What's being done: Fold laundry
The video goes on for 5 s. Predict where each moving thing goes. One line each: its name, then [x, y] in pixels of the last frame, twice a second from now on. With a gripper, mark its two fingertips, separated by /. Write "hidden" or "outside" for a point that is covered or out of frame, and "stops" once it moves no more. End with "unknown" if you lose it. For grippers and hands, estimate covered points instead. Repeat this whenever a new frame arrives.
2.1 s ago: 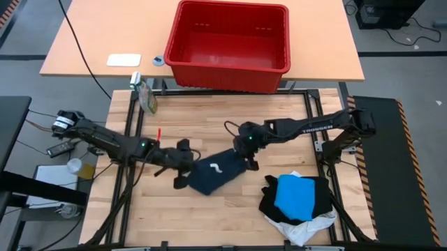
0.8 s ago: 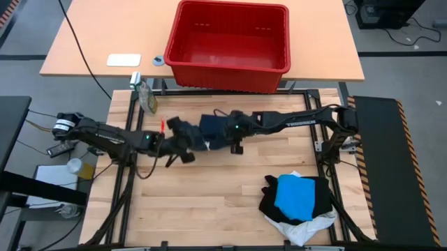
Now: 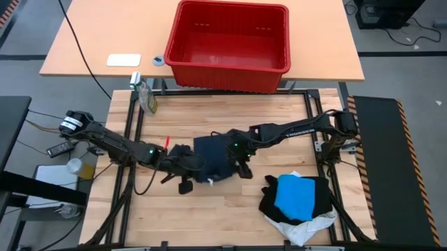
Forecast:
navy blue shorts: [209, 160] [210, 169] [210, 173] [210, 174] [211, 175] [212, 177] [213, 173] [214, 155] [212, 155] [212, 155] [200, 163]
robot's left gripper: [201, 172]/[201, 173] [203, 180]/[203, 181] [203, 184]/[203, 185] [205, 184]/[205, 185] [203, 192]/[199, 200] [199, 184]/[196, 197] [199, 178]/[197, 186] [202, 166]/[202, 174] [206, 140]/[207, 147] [206, 144]/[207, 150] [195, 166]/[197, 172]
robot's right gripper: [229, 173]/[227, 166] [244, 195]/[240, 183] [218, 186]/[217, 175] [228, 171]/[231, 163] [226, 173]/[228, 165] [226, 172]/[228, 163] [223, 170]/[225, 162] [225, 141]/[229, 134] [221, 148]/[223, 141] [225, 160]/[228, 154] [237, 156]/[239, 148]

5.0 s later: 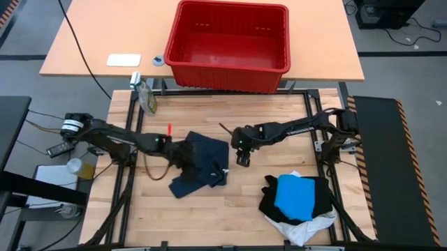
navy blue shorts: [200, 163] [200, 165] [200, 167] [202, 170] [203, 171] [201, 171] [201, 172] [203, 172] [212, 174] stops
robot's left gripper: [195, 166]/[197, 172] [191, 154]/[193, 161] [187, 171]/[189, 176] [193, 167]/[195, 174] [190, 160]/[192, 167] [189, 162]/[192, 168] [189, 162]/[192, 168] [187, 163]/[189, 169] [186, 164]/[189, 170] [187, 165]/[189, 171] [193, 167]/[195, 175]
robot's right gripper: [237, 156]/[239, 148] [216, 161]/[217, 154] [222, 165]/[223, 158] [222, 160]/[223, 153] [206, 160]/[209, 153] [209, 173]/[210, 165] [218, 171]/[219, 166] [232, 167]/[233, 166] [241, 169]/[243, 166] [248, 171]/[256, 161] [224, 162]/[229, 152]

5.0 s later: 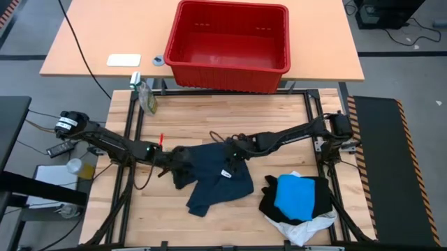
navy blue shorts: [213, 175] [213, 175] [213, 175] [213, 175] [213, 175] [213, 174] [213, 172] [212, 170] [212, 168] [209, 165] [208, 164]
robot's left gripper: [193, 167]/[195, 175] [194, 207]/[195, 216] [192, 205]/[195, 213] [190, 204]/[193, 212] [192, 203]/[196, 210] [194, 206]/[195, 207] [189, 194]/[189, 194] [190, 177]/[190, 177] [192, 162]/[192, 162] [184, 153]/[184, 153] [186, 148]/[186, 149]

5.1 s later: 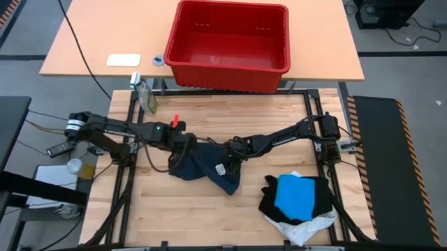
navy blue shorts: [207, 164] [209, 165] [210, 166] [210, 166] [210, 165] [210, 165] [212, 170] [215, 178] [214, 178] [212, 175] [210, 170]
robot's left gripper: [185, 147]/[185, 148] [187, 150]/[187, 150] [187, 150]/[187, 150] [185, 151]/[185, 152] [183, 152]/[183, 153] [184, 153]/[184, 153] [187, 173]/[187, 173] [191, 178]/[191, 179] [187, 174]/[187, 174] [187, 171]/[187, 172] [187, 167]/[187, 167]
robot's right gripper: [226, 167]/[228, 158] [226, 163]/[228, 152] [229, 200]/[227, 187] [227, 203]/[226, 188] [223, 198]/[224, 184] [228, 192]/[228, 190] [237, 195]/[236, 194] [242, 196]/[241, 196] [242, 189]/[241, 188] [238, 179]/[238, 178] [236, 164]/[236, 164]

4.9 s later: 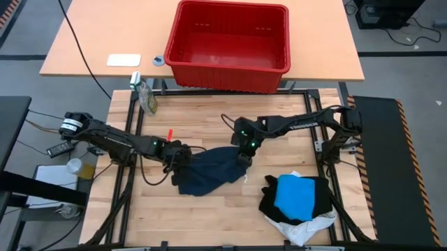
navy blue shorts: [210, 171] [210, 169] [209, 167] [211, 157] stops
robot's left gripper: [187, 167]/[187, 167] [190, 164]/[190, 164] [188, 165]/[188, 165] [188, 166]/[188, 166] [188, 167]/[188, 167] [188, 167]/[188, 167] [182, 160]/[184, 164] [180, 159]/[183, 165] [181, 155]/[184, 161] [181, 153]/[184, 158] [185, 162]/[185, 163]
robot's right gripper: [236, 167]/[236, 166] [234, 153]/[234, 153] [228, 152]/[229, 151] [230, 137]/[236, 134] [235, 130]/[242, 127] [231, 138]/[235, 133] [219, 152]/[223, 144] [222, 149]/[228, 144] [220, 151]/[226, 146] stops

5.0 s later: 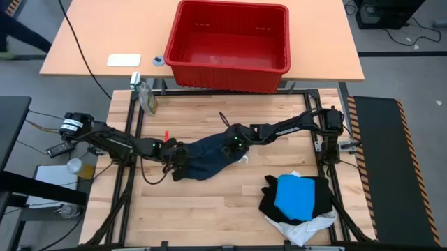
robot's left gripper: [185, 162]/[185, 163] [183, 161]/[184, 162] [181, 158]/[182, 163] [182, 157]/[182, 164] [183, 154]/[185, 160] [185, 159]/[185, 161] [187, 162]/[187, 162] [185, 155]/[185, 155] [182, 143]/[182, 143] [185, 136]/[185, 136] [188, 127]/[189, 129]

